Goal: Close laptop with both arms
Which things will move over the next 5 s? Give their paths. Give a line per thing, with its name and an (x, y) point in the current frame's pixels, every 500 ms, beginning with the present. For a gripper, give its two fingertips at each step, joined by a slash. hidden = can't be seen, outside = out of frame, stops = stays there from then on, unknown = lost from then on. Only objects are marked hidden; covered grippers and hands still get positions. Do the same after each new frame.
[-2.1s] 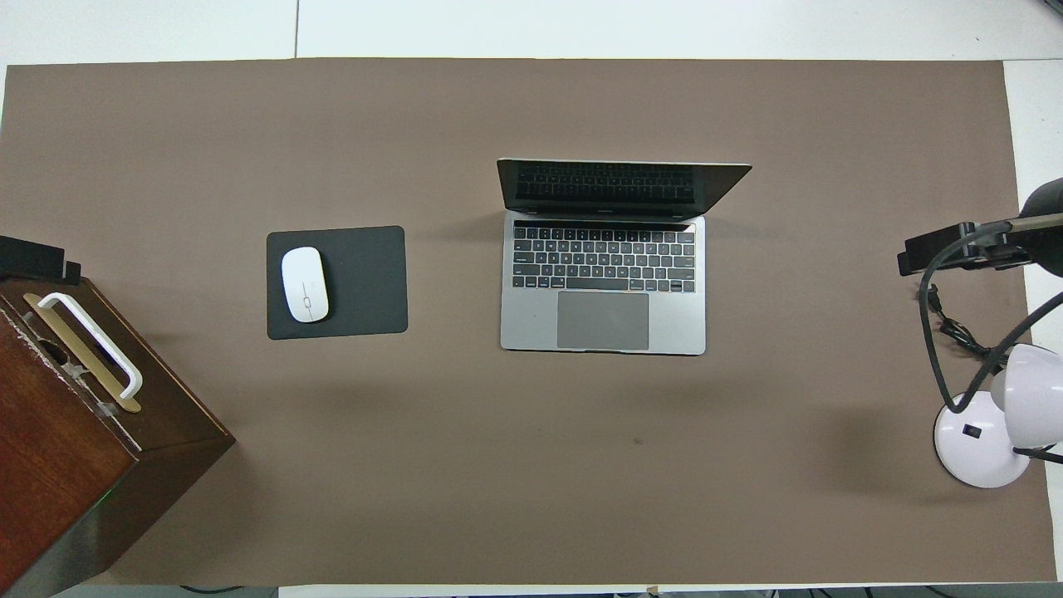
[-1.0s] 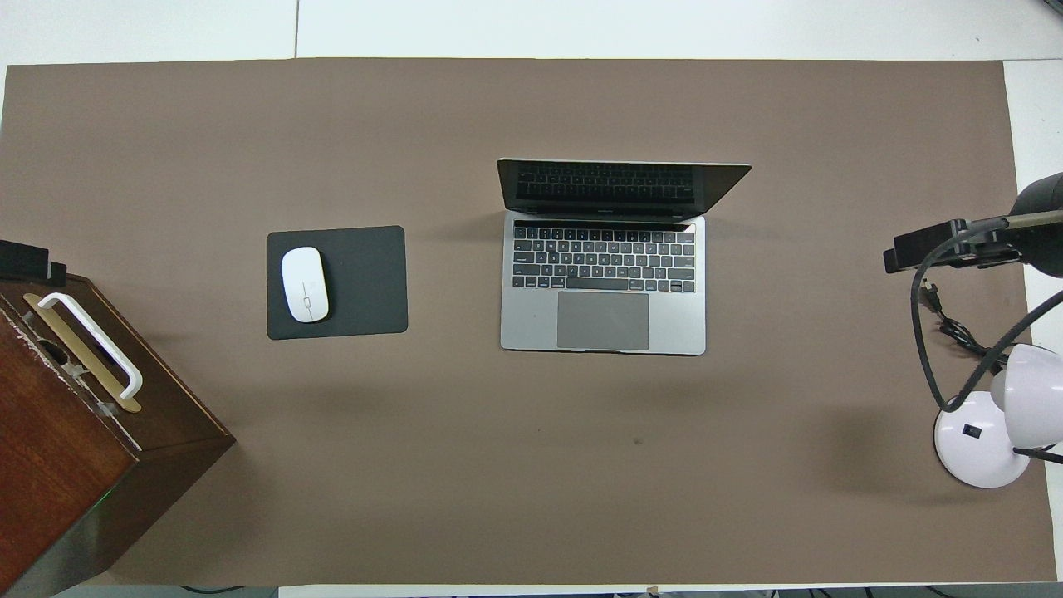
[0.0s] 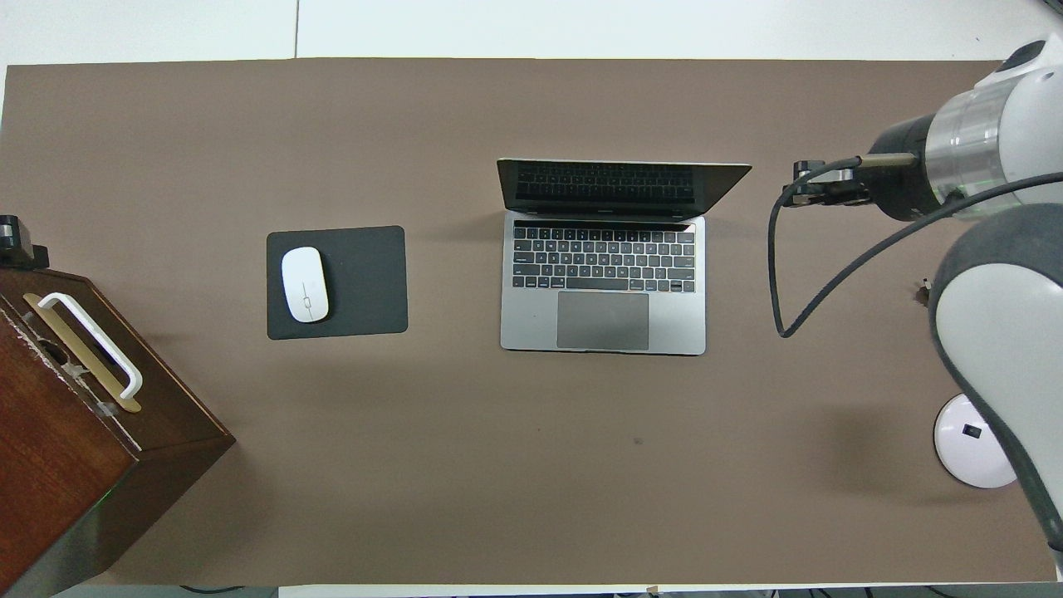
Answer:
robot's left gripper: (40, 255)/(20, 259) (70, 262)/(69, 262) (151, 258)/(151, 258) (289, 296)/(288, 296) (376, 324)/(375, 324) (462, 330)/(462, 330) (499, 336)/(498, 336) (523, 343)/(523, 343) stops
robot's right gripper: (790, 197)/(790, 197) (770, 146)/(769, 146) (727, 97)/(726, 97) (707, 96)/(707, 96) (689, 97)/(688, 97) (687, 101)/(686, 101) (678, 114)/(678, 114) (658, 117)/(657, 117) (638, 121)/(638, 121) stops

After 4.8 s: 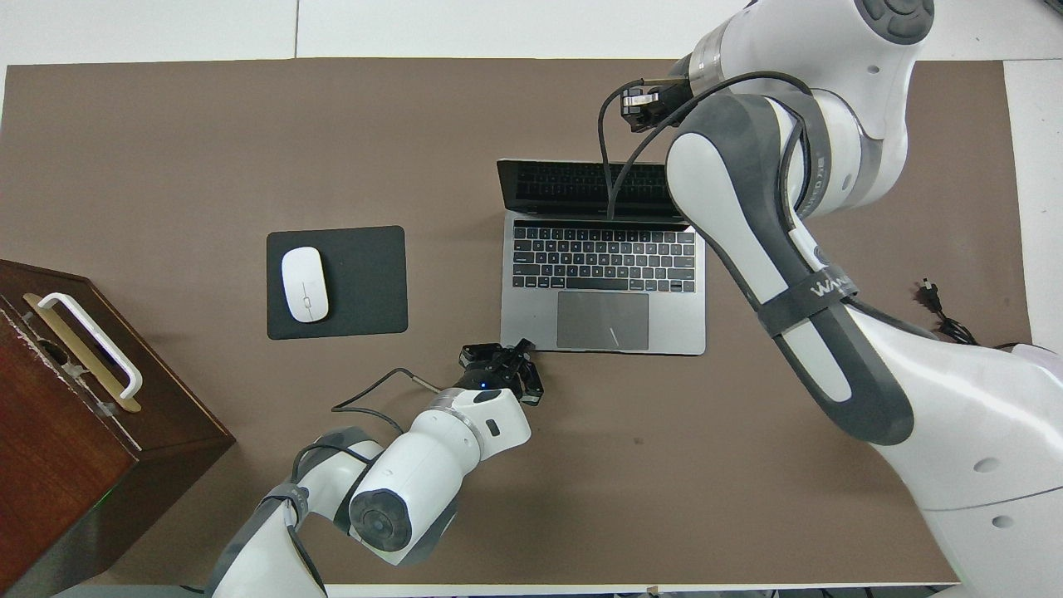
silver laptop: (611, 256) (611, 256) (610, 262) (607, 274) stops
robot's right gripper: (637, 123)/(636, 123) (631, 139)/(631, 139) (620, 172)/(620, 172) (623, 202)/(623, 202) (627, 220)/(626, 220) (623, 238)/(623, 238) (626, 259)/(626, 259) (621, 267)/(621, 267) (619, 272)/(618, 272) (612, 277)/(611, 277) (608, 284)/(607, 284)

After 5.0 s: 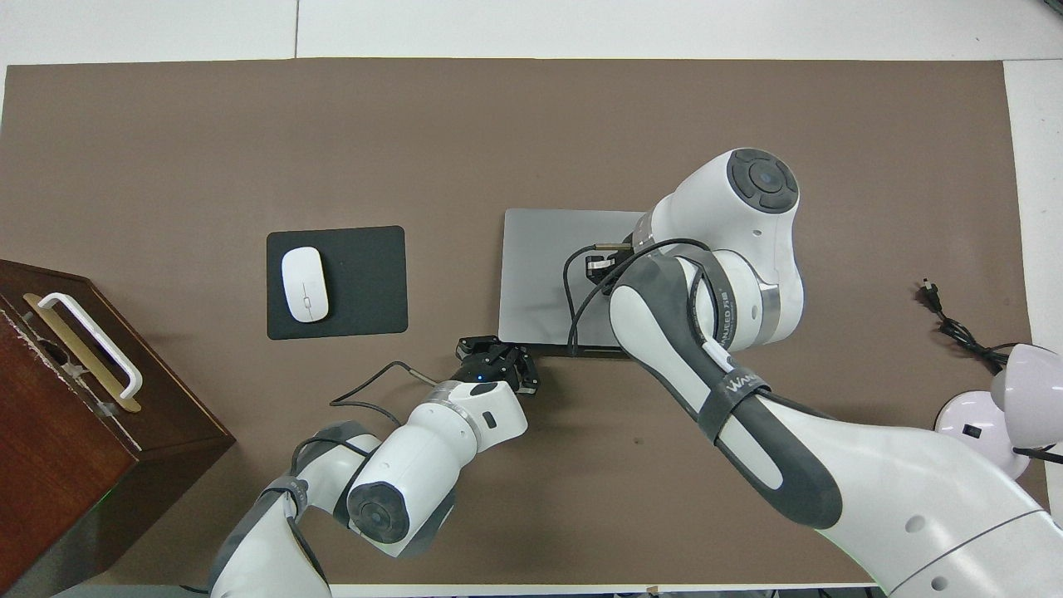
robot's left gripper: (523, 333)/(522, 333) (523, 333)/(522, 333) (523, 333)/(522, 333) (523, 333)/(522, 333) (523, 333)/(522, 333) (512, 325)/(511, 325) (491, 334)/(490, 333) (453, 354)/(452, 354) (357, 353)/(357, 353) (280, 351)/(226, 341) (164, 336)/(80, 338)
robot's right gripper: (606, 285)/(606, 285) (604, 287)/(603, 287) (603, 284)/(603, 284) (602, 278)/(602, 278) (615, 270)/(609, 269) (664, 258)/(612, 257) (701, 251)/(632, 251) (751, 254)/(676, 254) (853, 256)/(771, 256) (893, 251)/(808, 255) (932, 247)/(841, 255)

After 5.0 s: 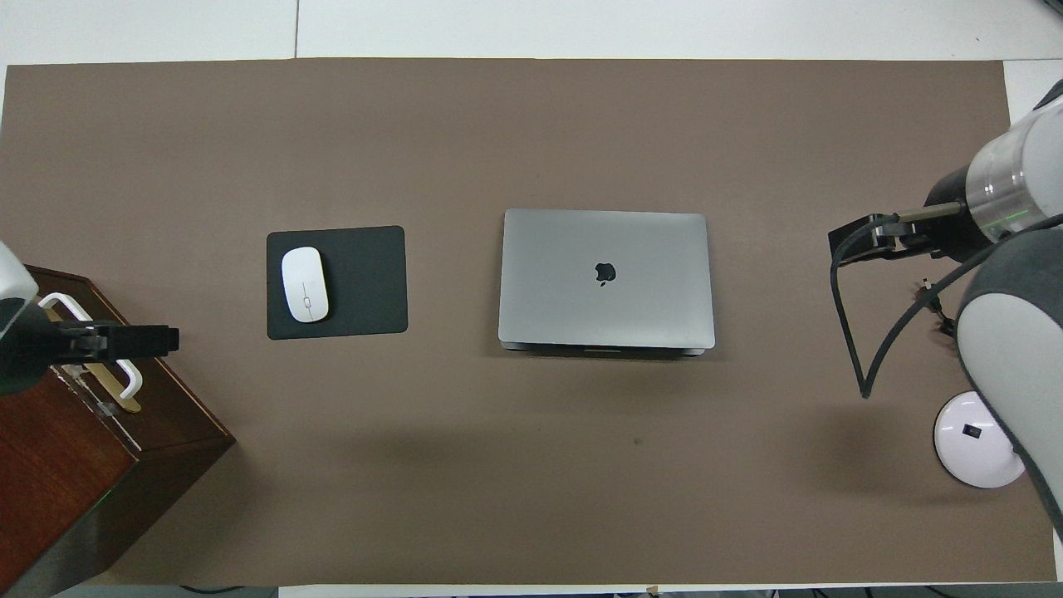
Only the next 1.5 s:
robot's left gripper: (171, 337)/(88, 339) (76, 311)/outside (95, 312)/(5, 322) (94, 308)/(4, 318)

